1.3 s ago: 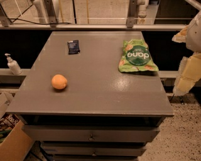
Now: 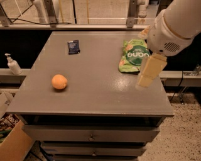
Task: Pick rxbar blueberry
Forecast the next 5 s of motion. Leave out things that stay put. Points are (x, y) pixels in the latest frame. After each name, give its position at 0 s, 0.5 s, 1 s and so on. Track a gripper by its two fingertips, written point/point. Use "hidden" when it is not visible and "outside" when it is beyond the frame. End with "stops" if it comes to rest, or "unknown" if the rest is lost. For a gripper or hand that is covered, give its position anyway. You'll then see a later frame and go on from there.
robot gripper: (140, 88)/(139, 36) (116, 85)/(119, 36) (104, 84)/(109, 37) (99, 84)/(105, 39) (95, 82)/(104, 42) (92, 74)/(103, 41) (87, 68)/(99, 40) (82, 64)/(95, 39) (77, 60)/(91, 39) (73, 57)/(88, 38) (70, 56)/(85, 38)

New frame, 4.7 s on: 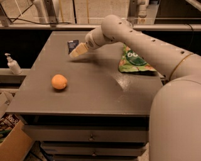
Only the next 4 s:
dark blue rxbar snack bar: (74, 47) (74, 47) (74, 47) (73, 47) (74, 46) (76, 46) (78, 45) (80, 43) (81, 41)
robot gripper: (72, 56)/(86, 38) (69, 56)/(84, 38) (67, 55)/(81, 39) (69, 53)/(80, 42) (75, 51)/(80, 45) (80, 48)/(81, 46) (80, 46)/(82, 44) (82, 42)/(83, 40) (83, 37)/(84, 36)

